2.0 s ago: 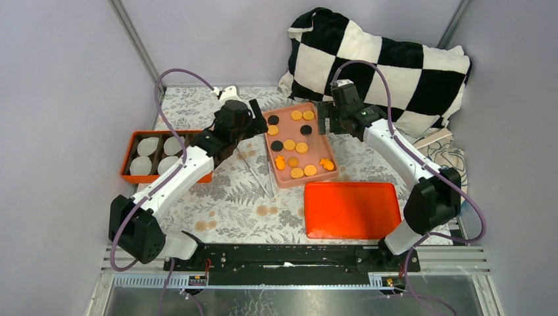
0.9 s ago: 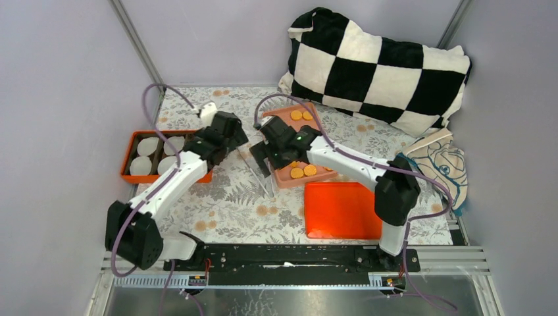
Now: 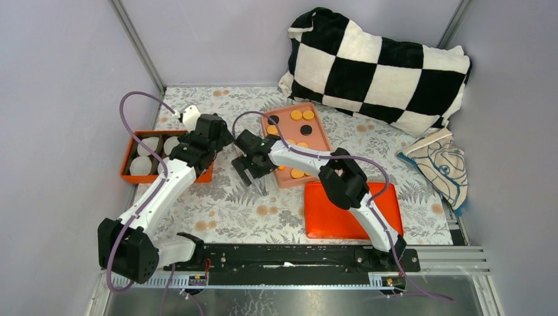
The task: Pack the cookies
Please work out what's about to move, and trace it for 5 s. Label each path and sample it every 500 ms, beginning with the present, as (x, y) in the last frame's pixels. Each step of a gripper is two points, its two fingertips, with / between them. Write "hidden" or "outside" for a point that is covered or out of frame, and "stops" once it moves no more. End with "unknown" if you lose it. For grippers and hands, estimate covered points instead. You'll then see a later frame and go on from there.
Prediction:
orange box with white paper cups: (167, 157) (167, 157) (167, 157) (167, 157) (168, 157) (169, 157) (170, 157) (198, 159) (216, 161) stops
metal tongs with white handle: (256, 170) (256, 169) (259, 167) (267, 162) (275, 154) (283, 148) (291, 142) (308, 141) (317, 142) stops
robot's left gripper: (205, 150)/(226, 136) (202, 148)/(224, 134) (191, 146)/(212, 130) (197, 150)/(219, 135) (200, 154)/(219, 139) (202, 151)/(220, 136) (207, 159)/(225, 146) (236, 163)/(256, 154) (256, 164)/(276, 155) (250, 130)/(272, 118) (237, 134)/(260, 123)
robot's right gripper: (249, 184)/(267, 172) (249, 175)/(268, 164) (252, 171)/(264, 165) (264, 171)/(270, 168) (268, 150)/(277, 145) (281, 152)/(292, 146) (289, 148)/(298, 144) (307, 142)/(317, 139) (320, 151)/(330, 148) (316, 150)/(329, 146) (316, 151)/(325, 149)

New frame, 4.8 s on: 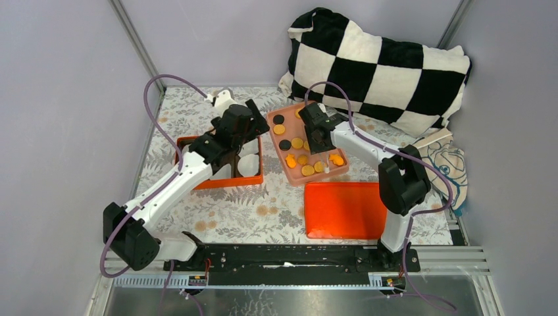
metal tongs with white handle: (319, 145) (302, 137) (274, 144) (261, 154) (262, 155) (277, 147) (301, 137) (306, 137) (304, 132) stops
round black cookie: hidden (280, 120) (259, 133) (247, 145) stops
round yellow cookie: (300, 113) hidden (300, 113) (300, 113) (300, 113) (300, 113) hidden hidden hidden hidden (289, 106)
robot's left gripper: (241, 132)/(263, 121) (198, 126)/(216, 107) (178, 131)/(191, 109) (178, 133)/(192, 111) (181, 131)/(195, 111) (184, 129)/(198, 109) (188, 128)/(202, 109) (190, 128)/(204, 109) (192, 128)/(206, 109) stops
robot's right gripper: (317, 151)/(326, 149) (309, 147)/(318, 145) (268, 149)/(276, 145) (262, 162)/(271, 157) (260, 160)/(273, 153) (271, 153)/(282, 146) (299, 149)/(311, 144) (308, 146)/(319, 142) (302, 137)/(313, 134) (301, 137)/(311, 134) (300, 139)/(307, 138)

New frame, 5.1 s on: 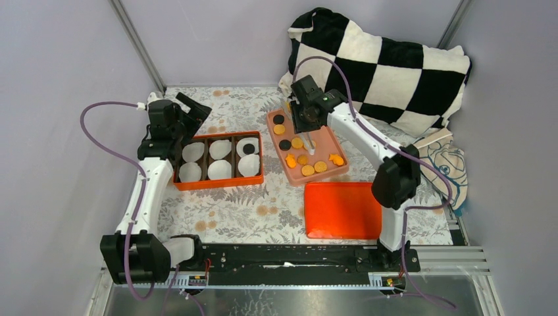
metal tongs with white handle: (301, 128) (247, 148) (241, 160) (236, 165) (230, 163) (230, 163) (232, 161) (233, 151) (257, 139) (290, 133) (311, 130)
round yellow cookie: (289, 106) (229, 131) (224, 147) (222, 153) stops
robot's left gripper: (195, 127)/(209, 108) (162, 117)/(171, 94) (167, 121)/(176, 99) (169, 124)/(178, 102) (173, 128)/(182, 106) (175, 131)/(184, 110) (176, 133)/(185, 112) (175, 133)/(185, 112) (176, 132)/(186, 111) (176, 133)/(187, 112) (171, 139)/(183, 118)
robot's right gripper: (297, 132)/(305, 131) (249, 153)/(256, 149) (243, 165)/(250, 161) (237, 162)/(247, 157) (246, 172)/(262, 161) (241, 172)/(255, 159) (242, 175)/(251, 167) (242, 168)/(247, 164) (256, 145)/(262, 140) (293, 143)/(302, 139) (309, 142)/(319, 138)

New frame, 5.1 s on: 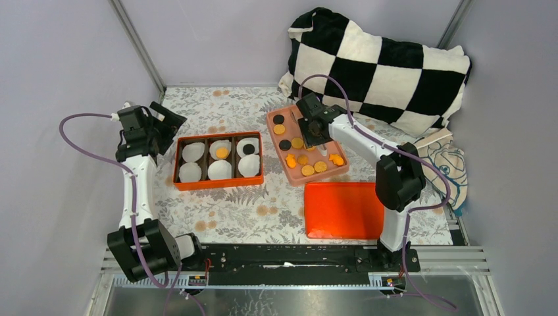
metal tongs with white handle: (314, 130) (317, 147) (323, 163) (324, 166) (323, 169) (309, 160) (280, 168) (268, 176) (270, 181) (275, 189) (274, 197)
round yellow cookie: (310, 145) (310, 145) (310, 145) (311, 145) hidden hidden hidden hidden (248, 169) stops
robot's left gripper: (172, 139)/(184, 118) (176, 138)/(188, 118) (187, 137)/(200, 118) stops
robot's right gripper: (311, 145)/(322, 142) (318, 160)/(329, 157) (326, 182)/(338, 180) (325, 181)/(336, 178) (326, 183)/(334, 180) (318, 166)/(326, 162) (281, 186)/(289, 180) (274, 191)/(283, 183) (276, 185)/(285, 177) (286, 200)/(301, 185) (285, 200)/(293, 190)

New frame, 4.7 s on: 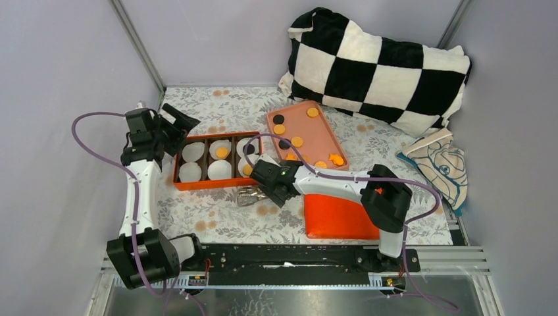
metal tongs with white handle: (274, 194) (274, 199) (274, 199) (276, 195) (274, 199) (277, 199) (281, 192) (295, 165) (304, 156) (309, 164) (313, 172)
robot's right gripper: (284, 197)/(297, 183) (286, 207)/(294, 198) (280, 205)/(293, 187) (283, 200)/(296, 183) (283, 211)/(295, 195) (286, 213)/(293, 203) (283, 207)/(289, 200) (289, 175)/(296, 170) (307, 164)/(314, 160) (311, 171)/(321, 166) (308, 175)/(322, 169)

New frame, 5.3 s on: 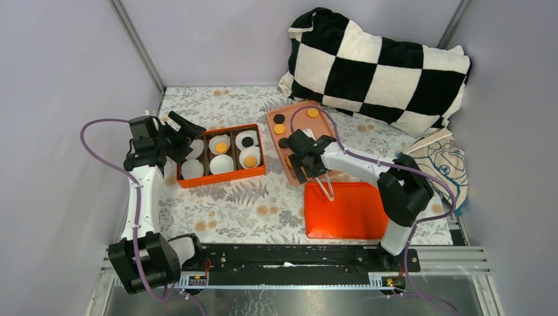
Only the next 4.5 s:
metal tongs with white handle: (315, 172) (312, 166) (296, 161) (265, 166) (249, 171) (247, 177) (249, 181) (272, 170) (296, 162) (300, 168)
round yellow cookie: hidden hidden (279, 142) (245, 150) (227, 160) (223, 163) stops
robot's left gripper: (192, 147)/(204, 129) (194, 150)/(206, 131) (198, 149)/(208, 129) (188, 137)/(198, 117) (184, 140)/(194, 120) stops
robot's right gripper: (308, 178)/(329, 169) (316, 181)/(323, 178) (302, 163)/(310, 159) (270, 177)/(277, 171) (249, 181)/(255, 175) (252, 190)/(259, 183) (256, 194)/(262, 187) (265, 170)/(271, 165) (307, 170)/(313, 166) (305, 178)/(314, 172)

